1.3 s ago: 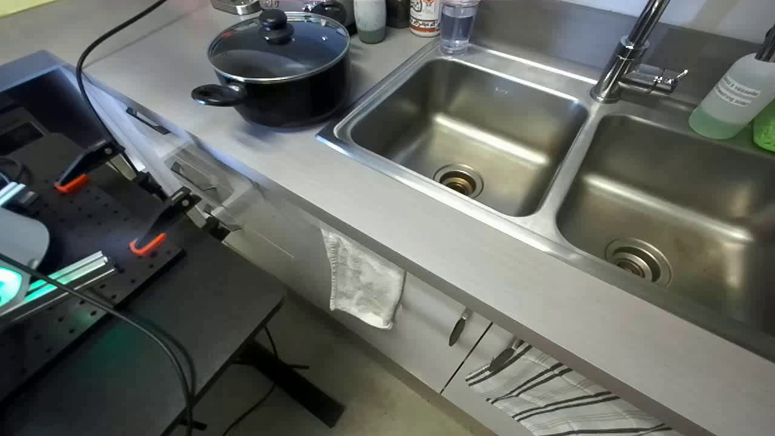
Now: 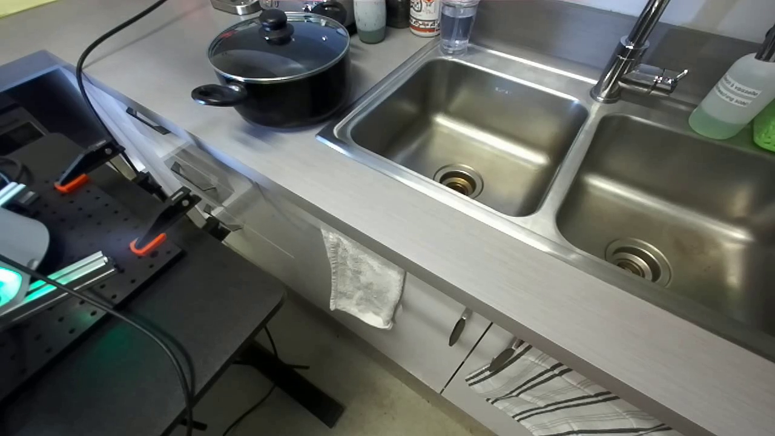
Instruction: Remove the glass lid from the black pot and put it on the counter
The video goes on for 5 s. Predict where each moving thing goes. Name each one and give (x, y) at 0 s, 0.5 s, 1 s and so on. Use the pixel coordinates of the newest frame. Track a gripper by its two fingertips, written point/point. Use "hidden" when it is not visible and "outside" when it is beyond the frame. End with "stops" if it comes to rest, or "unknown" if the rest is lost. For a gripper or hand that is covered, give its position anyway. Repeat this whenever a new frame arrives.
glass lid with black knob: (279, 45) (279, 45) (279, 45) (279, 45) (279, 45) (279, 45) (279, 45) (279, 45) (279, 45) (269, 36) (252, 22)
robot gripper: outside outside outside outside (265, 15)/(279, 10) (266, 22)/(280, 20) (266, 27)/(282, 27) (267, 31)/(283, 31) (267, 35)/(283, 36) outside outside

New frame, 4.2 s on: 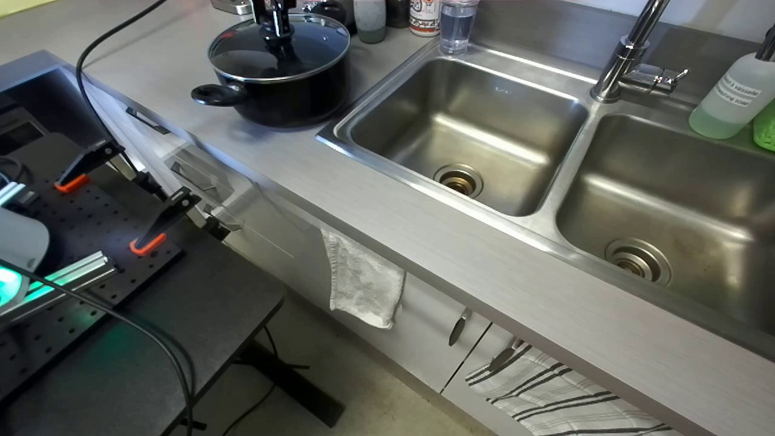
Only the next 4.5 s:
glass lid with black knob: (279, 45) (262, 30) (246, 16) (214, 4) (153, 3) (117, 15) (134, 47) (156, 74) (167, 83) (167, 85)
robot gripper: (268, 36)/(283, 38) outside outside outside outside outside (113, 34)/(142, 28) (140, 61)/(168, 55) (149, 71)/(179, 65) (147, 73)/(177, 69)

